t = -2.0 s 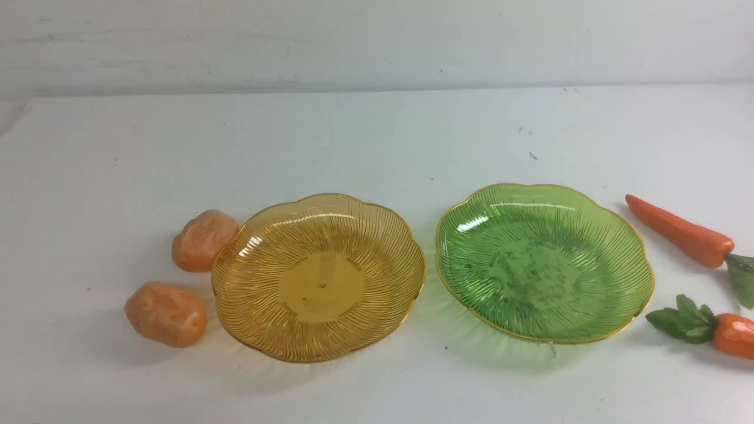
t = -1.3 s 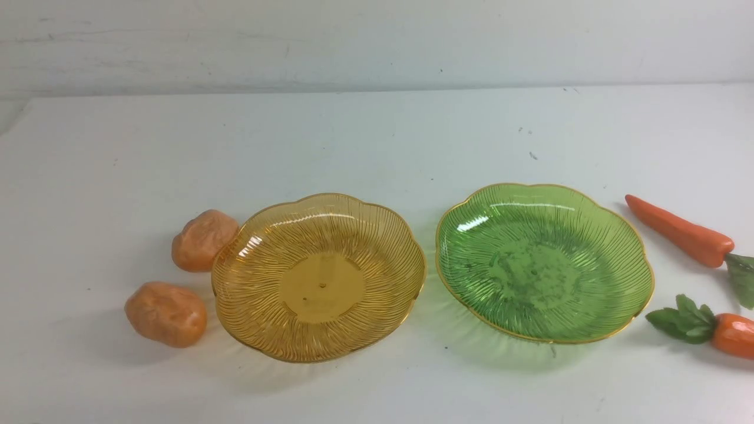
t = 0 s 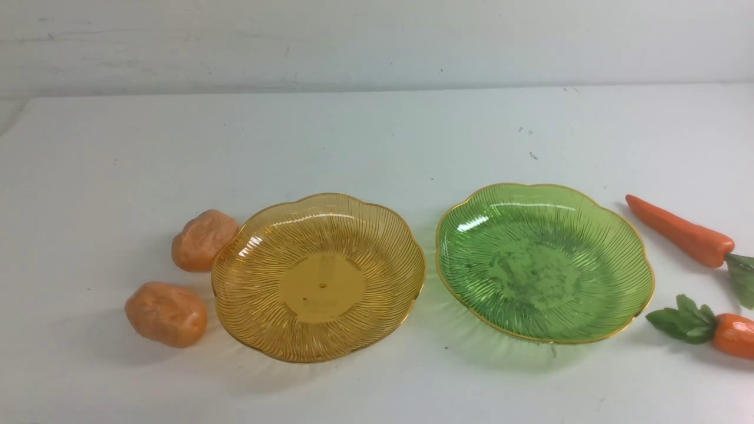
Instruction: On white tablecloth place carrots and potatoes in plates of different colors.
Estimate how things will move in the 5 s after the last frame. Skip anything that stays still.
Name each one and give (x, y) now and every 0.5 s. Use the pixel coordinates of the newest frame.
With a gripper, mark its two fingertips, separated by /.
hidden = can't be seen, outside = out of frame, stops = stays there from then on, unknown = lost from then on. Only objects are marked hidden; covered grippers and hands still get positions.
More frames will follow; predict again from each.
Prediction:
slender toy carrot: (696, 241) (696, 241) (696, 241) (696, 241) (696, 241) (672, 235) (610, 219) (569, 221) (560, 250) (556, 261) (556, 261)
right gripper: outside outside outside (747, 252)/(753, 258) (709, 237)/(750, 234) (660, 229)/(716, 218) (597, 230)/(637, 213) (598, 251)/(625, 233) (693, 302)/(716, 290) (745, 355)/(745, 322) (736, 359)/(746, 329)

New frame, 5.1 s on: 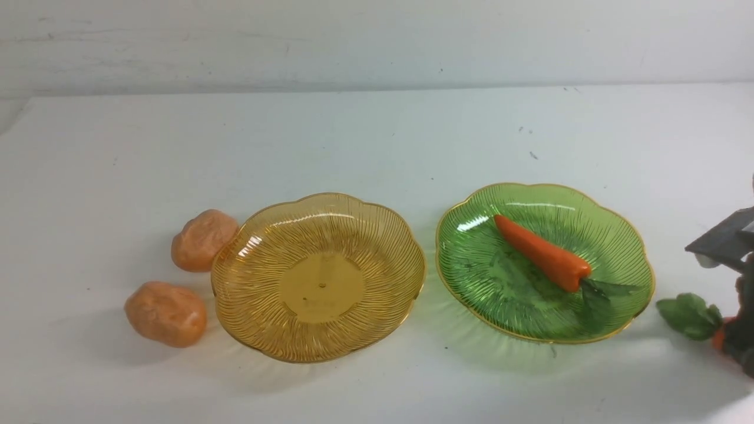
toy carrot with bushy leaves: (727, 334) (659, 214) (522, 241) (504, 264) stops
brown toy potato: (166, 313) (166, 313) (166, 313) (166, 313) (166, 313) (166, 313) (160, 309) (148, 288) (223, 272) (299, 256) (318, 252)
left gripper: outside outside outside (106, 395)/(95, 385) (111, 345)/(104, 331) (117, 322)/(136, 310) (103, 309)/(165, 285) (108, 291)/(163, 279) (127, 249)/(163, 242) (147, 207)/(164, 205) (160, 204)/(198, 205)
right gripper: (733, 357)/(747, 330) (645, 232)/(673, 225) (559, 227)/(582, 222) (665, 243)/(669, 234) (745, 297)/(741, 276) (747, 297)/(743, 275) (747, 295)/(743, 273) (746, 290)/(742, 268) stops

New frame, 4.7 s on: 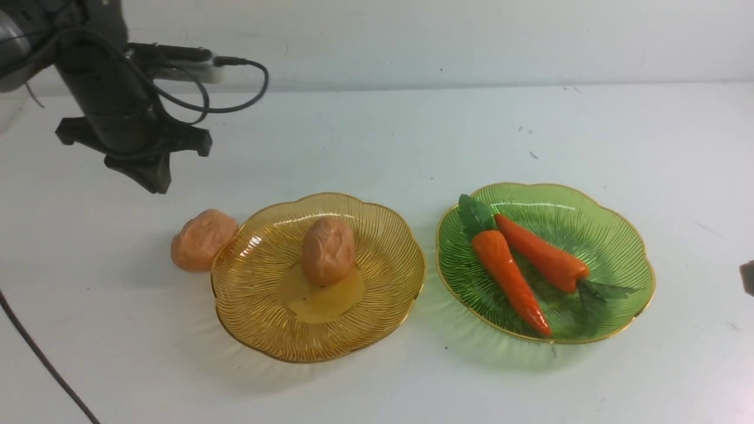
brown toy potato: (329, 250) (311, 253) (314, 251) (315, 250) (315, 252) (319, 249) (318, 253) stops
brown toy potato: (206, 240) (206, 240) (191, 166) (208, 131) (336, 245) (375, 292) (368, 299) stops
left gripper: (154, 191)/(164, 191) (164, 213)/(220, 214) (158, 146)/(219, 149) (183, 116)/(246, 124) (305, 215)/(364, 235) (327, 199)/(368, 209) (346, 161)/(356, 163) (346, 146)/(356, 147) (295, 127)/(305, 127) outside outside

